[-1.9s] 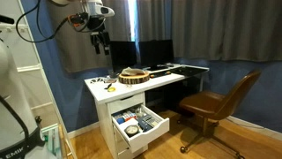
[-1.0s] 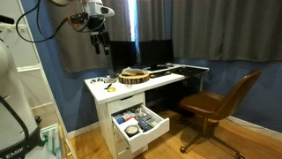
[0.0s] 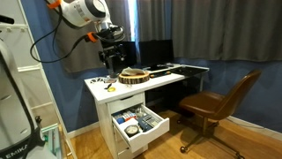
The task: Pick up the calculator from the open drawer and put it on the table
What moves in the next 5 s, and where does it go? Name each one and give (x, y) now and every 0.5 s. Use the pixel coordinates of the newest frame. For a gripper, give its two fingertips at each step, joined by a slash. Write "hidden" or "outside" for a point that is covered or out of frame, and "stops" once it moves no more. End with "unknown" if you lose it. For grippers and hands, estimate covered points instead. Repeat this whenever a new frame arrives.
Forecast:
gripper: (123, 65)/(110, 69) (133, 75)/(120, 78) (137, 79)/(123, 82) (138, 80)/(124, 83) (140, 91)/(129, 95) (145, 103)/(136, 107) (150, 110)/(142, 115) (151, 112)/(143, 117) (151, 113)/(143, 118) (153, 115)/(145, 121) (155, 116)/(148, 122)

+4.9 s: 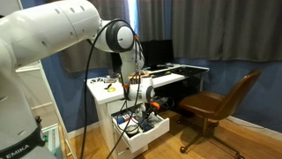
grey calculator: (151, 121) (151, 121) (151, 121) (151, 121) (151, 121) (152, 121) (152, 120) (149, 117) (144, 111) (139, 103) (135, 97)
gripper: (155, 116)/(148, 121) (156, 117)/(149, 123) (157, 118)/(149, 124) (157, 118)/(150, 125) (157, 119)/(150, 125) (156, 119)/(151, 125) (156, 119)/(151, 124) (152, 114)/(147, 119) (148, 110)/(141, 114) (141, 101)/(133, 104) (137, 94)/(129, 96)

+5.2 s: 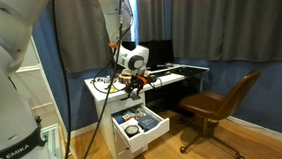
grey calculator: (135, 96) (135, 96) (129, 88) (120, 85) (120, 87) (121, 90) (122, 89) stops
gripper: (137, 95)/(130, 97) (138, 95)/(130, 97) (133, 87)/(125, 89) (125, 84)/(116, 86) (125, 87)/(116, 88) (125, 90)/(117, 91) (127, 89)/(119, 90) (128, 89)/(120, 90) (129, 87)/(120, 88) (129, 83)/(119, 85) (131, 76)/(121, 78)

